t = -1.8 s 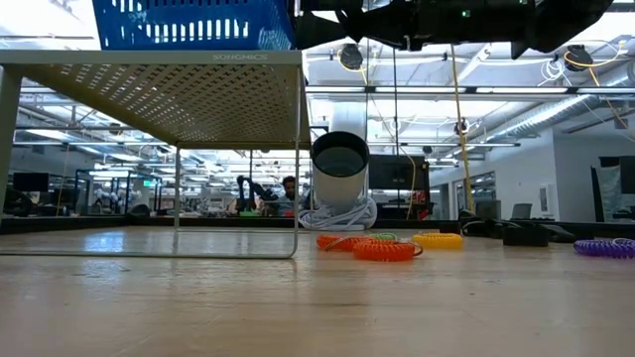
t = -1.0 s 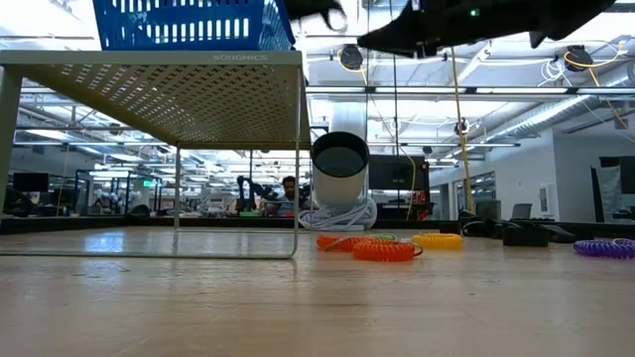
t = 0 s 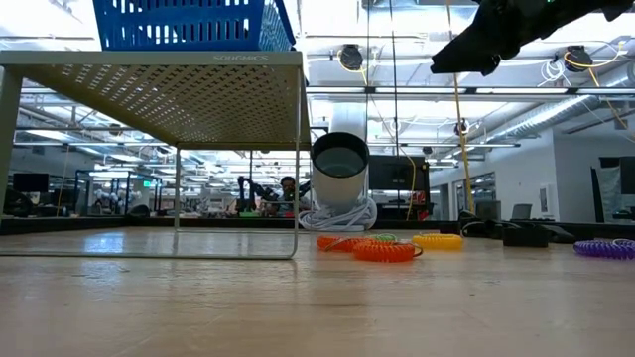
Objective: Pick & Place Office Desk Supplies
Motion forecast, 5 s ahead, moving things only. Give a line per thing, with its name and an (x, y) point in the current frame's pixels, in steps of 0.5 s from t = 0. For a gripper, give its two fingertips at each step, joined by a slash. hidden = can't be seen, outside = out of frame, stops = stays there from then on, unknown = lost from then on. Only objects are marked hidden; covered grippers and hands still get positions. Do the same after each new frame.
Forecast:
black strap loop: (557, 234) (557, 234) (557, 234) (557, 234) (557, 234) (558, 234) (542, 217) (458, 131) (426, 61) (393, 30) (359, 16)
robot's left gripper: (266, 40)/(266, 40) (269, 48)/(267, 28) (239, 37)/(235, 13) (228, 48)/(228, 25) (228, 49)/(229, 26) (228, 48)/(229, 27) (228, 48)/(229, 25) (231, 42)/(232, 16) (257, 29)/(256, 0) (298, 14)/outside (349, 17)/outside
robot's right gripper: (437, 57)/(436, 66) (439, 60)/(438, 69) (472, 90)/(471, 98) (546, 150)/(546, 156) (554, 192)/(559, 193) (587, 243)/(594, 243) (559, 232)/(560, 232) (448, 120)/(448, 120) (419, 50)/(419, 50) (386, 19)/(386, 19) outside

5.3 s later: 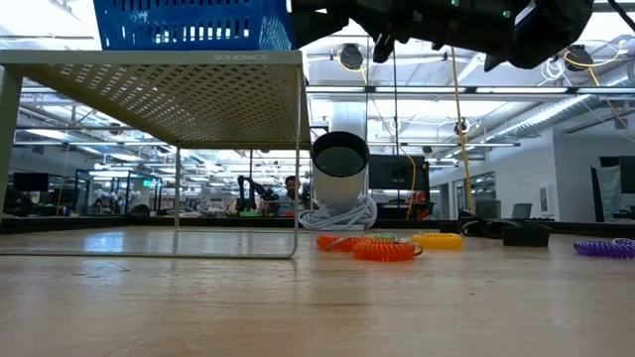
robot's left gripper: (353, 16)/outside (355, 6)/outside (356, 3)/outside (355, 11)/outside (356, 8)/outside (355, 18)/(356, 1) (355, 13)/outside (356, 0)/outside outside (296, 20)/(296, 19) (258, 58)/(258, 51)
robot's right gripper: outside outside outside outside outside outside outside outside outside (408, 13)/(401, 33) (409, 23)/(403, 40)

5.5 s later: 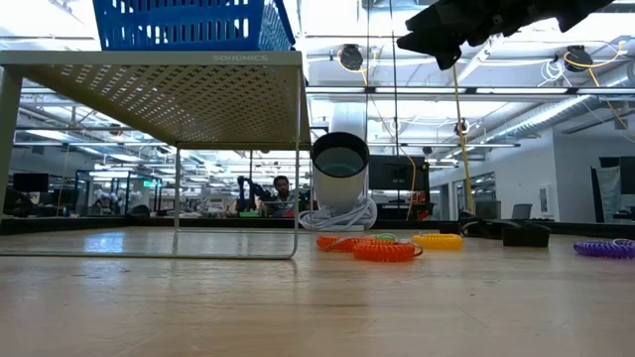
black strap roll: (526, 236) (526, 236) (518, 236) (509, 236) (501, 236) (481, 190) (460, 143) (440, 97) (415, 37) hidden hidden
robot's left gripper: (256, 64)/(258, 42) (236, 4)/outside (241, 20)/outside (245, 29)/(244, 8) (245, 27)/(245, 6) (246, 27)/(245, 6) (245, 27)/(245, 6) (285, 21)/outside outside outside outside
robot's right gripper: (409, 23)/(403, 40) (425, 85)/(423, 95) (498, 176)/(488, 188) (501, 209)/(491, 211) (505, 213)/(497, 215) (522, 218)/(513, 220) (520, 237)/(515, 236) (436, 80)/(435, 80) outside outside outside

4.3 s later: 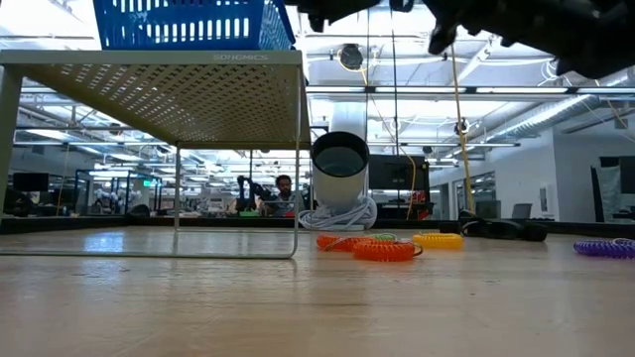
robot's left gripper: outside (389, 2)/outside outside outside (279, 63)/(279, 62) (274, 68)/(275, 66) (263, 73)/(265, 59) (238, 20)/outside outside (235, 20)/outside (243, 36)/(244, 15)
robot's right gripper: outside outside outside (408, 11)/(403, 24) (433, 37)/(428, 49) (434, 43)/(430, 54) (434, 43)/(430, 54) (435, 50)/(430, 60) (463, 151)/(466, 151) (506, 197)/(510, 198) (512, 221)/(516, 220)

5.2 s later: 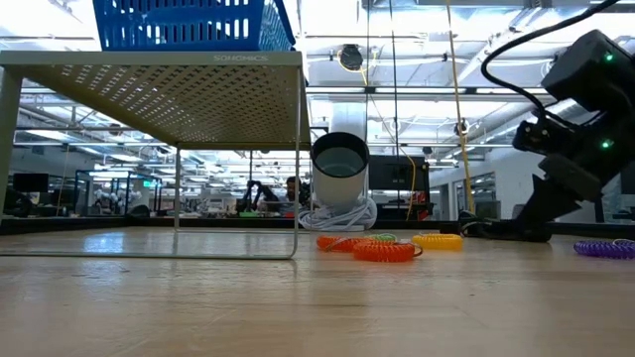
blue plastic basket: (192, 16) (192, 16) (192, 16) (192, 16) (192, 16) (188, 15) (167, 15) stops
black strap roll: (502, 230) (464, 183) (438, 110) (429, 53) (409, 26) (380, 5) (371, 11) (372, 14) (331, 8) (281, 0) hidden
robot's left gripper: (243, 36)/(244, 15) (243, 35)/(245, 13) (249, 24)/outside (292, 15)/outside outside outside outside outside outside outside outside
robot's right gripper: (513, 221)/(515, 220) (486, 196)/(486, 196) (443, 86)/(443, 86) (435, 60)/(435, 60) (409, 33)/(409, 33) (385, 17)/(385, 17) (377, 25)/(377, 25) (377, 25)/(377, 25) (378, 22)/(378, 22) (413, 14)/(411, 21) (436, 18)/(433, 25)

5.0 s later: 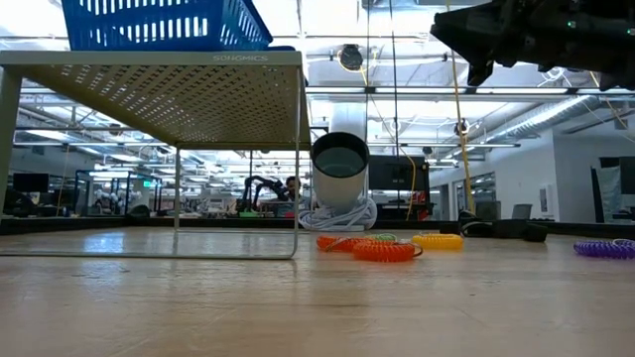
small black strap roll: (536, 233) (536, 233) (536, 233) (536, 233) (536, 233) (536, 233) (536, 233) (531, 233) (524, 232) (503, 205) (462, 137)
robot's left gripper: outside (258, 3)/outside (266, 15)/(265, 3) (265, 15)/outside (247, 25)/outside (246, 16)/outside (253, 47)/(254, 25) (256, 48)/(257, 28) (256, 48)/(257, 28) stops
robot's right gripper: (436, 18)/(433, 25) (436, 20)/(433, 27) (435, 25)/(432, 32) (435, 26)/(432, 33) (435, 26)/(432, 34) (430, 91)/(430, 96) (496, 192)/(511, 202) (523, 221)/(543, 228) (515, 230)/(535, 240) (514, 228)/(525, 233) (463, 178)/(464, 179)

